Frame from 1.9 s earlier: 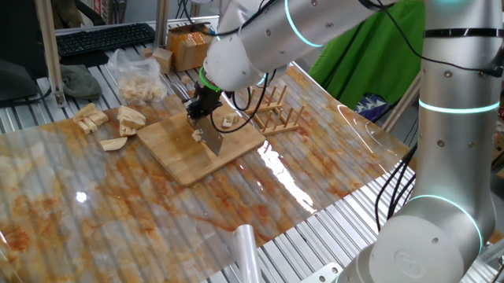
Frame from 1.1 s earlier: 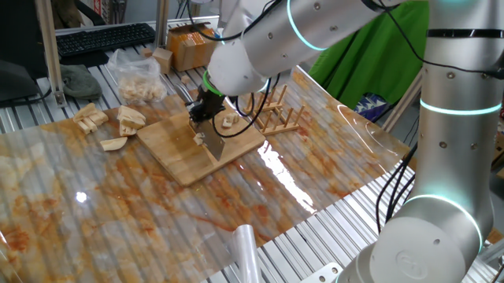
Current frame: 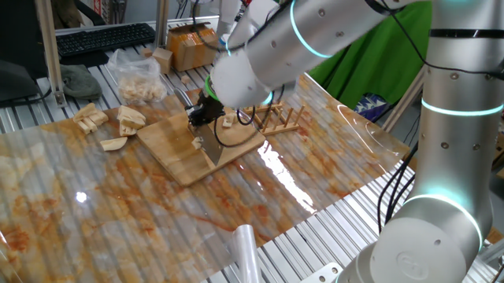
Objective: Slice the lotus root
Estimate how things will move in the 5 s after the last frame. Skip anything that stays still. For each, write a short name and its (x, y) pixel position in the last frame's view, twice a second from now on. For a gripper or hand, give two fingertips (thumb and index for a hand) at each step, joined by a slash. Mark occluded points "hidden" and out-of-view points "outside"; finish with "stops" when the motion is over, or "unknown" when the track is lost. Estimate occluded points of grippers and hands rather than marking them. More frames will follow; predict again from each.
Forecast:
steel cleaver: (205, 138) (205, 139) (204, 136) (204, 133) (204, 130) (208, 124) (209, 121) (203, 125) (201, 127) stops
pale lotus root piece: (198, 143) (198, 142) (197, 140) (196, 137) (197, 134) (200, 128) (201, 126) (197, 130) stops
gripper: (194, 128)/(194, 128) (194, 128)/(194, 128) (192, 124)/(193, 124) (189, 122)/(190, 122) (191, 118)/(191, 118) (192, 113)/(192, 113) (194, 111)/(194, 111) (190, 114)/(190, 114) stops

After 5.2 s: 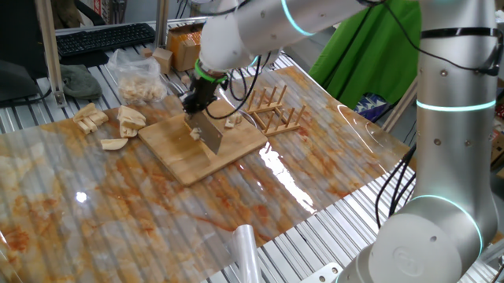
steel cleaver: (205, 130) (206, 130) (206, 130) (207, 128) (208, 126) (209, 124) (209, 124) (209, 122) (210, 118) (212, 115) (212, 113)
pale lotus root piece: (196, 134) (198, 133) (198, 133) (199, 131) (199, 129) (200, 127) (200, 126) (201, 125) (203, 121) (205, 118) (206, 118)
human hand: outside outside outside outside outside outside outside (157, 73)/(157, 85) (188, 99)/(192, 113) (195, 101)/(203, 116) (198, 102)/(206, 112)
gripper: (188, 117)/(188, 117) (190, 117)/(190, 117) (191, 116)/(191, 116) (192, 114)/(192, 114) (192, 113)/(192, 113) (192, 112)/(193, 112) (194, 112)/(194, 112) (194, 111)/(194, 111) (199, 107)/(199, 107) (199, 104)/(200, 104) (199, 102)/(200, 102)

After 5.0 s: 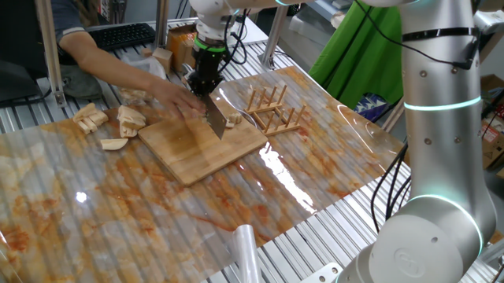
steel cleaver: (212, 113) (212, 114) (214, 111) (214, 111) (214, 111) (216, 114) (218, 119) (219, 121) (221, 123) (221, 122) (217, 127)
pale lotus root piece: (206, 118) (206, 128) stops
human hand: (198, 102)/(206, 112) (193, 99)/(198, 118) (161, 57)/(162, 71) outside outside outside outside outside outside outside outside
gripper: (199, 102)/(199, 102) (200, 102)/(200, 102) (200, 102)/(200, 102) (197, 103)/(197, 103) (198, 104)/(198, 104) (201, 109)/(201, 109) (201, 110)/(202, 110) (204, 112)/(205, 112) (205, 113)/(205, 113) (205, 113)/(205, 113) (200, 122)/(201, 122)

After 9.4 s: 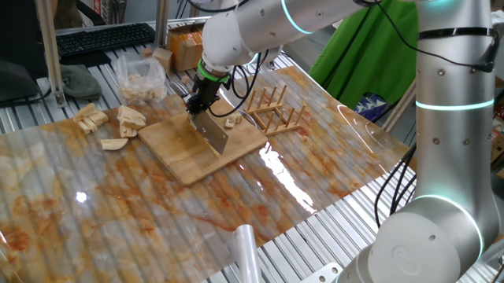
steel cleaver: (207, 129) (206, 129) (205, 128) (205, 127) (207, 123) (211, 120) (216, 116) (215, 117) (214, 119) stops
gripper: (192, 119)/(192, 119) (191, 119)/(191, 119) (192, 120)/(192, 120) (190, 119)/(190, 119) (192, 115)/(192, 115) (195, 108)/(195, 108) (198, 108)/(198, 108) (198, 110)/(198, 110) (198, 111)/(198, 111) stops

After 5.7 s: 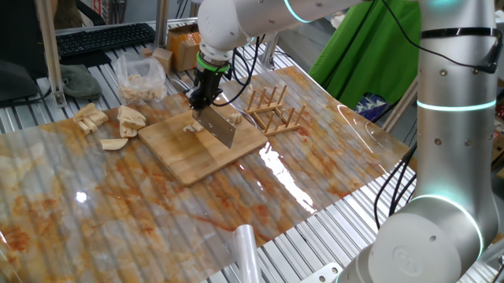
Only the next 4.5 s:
steel cleaver: (213, 123) (213, 123) (213, 122) (214, 119) (213, 122) (210, 127) (210, 126) (210, 130) stops

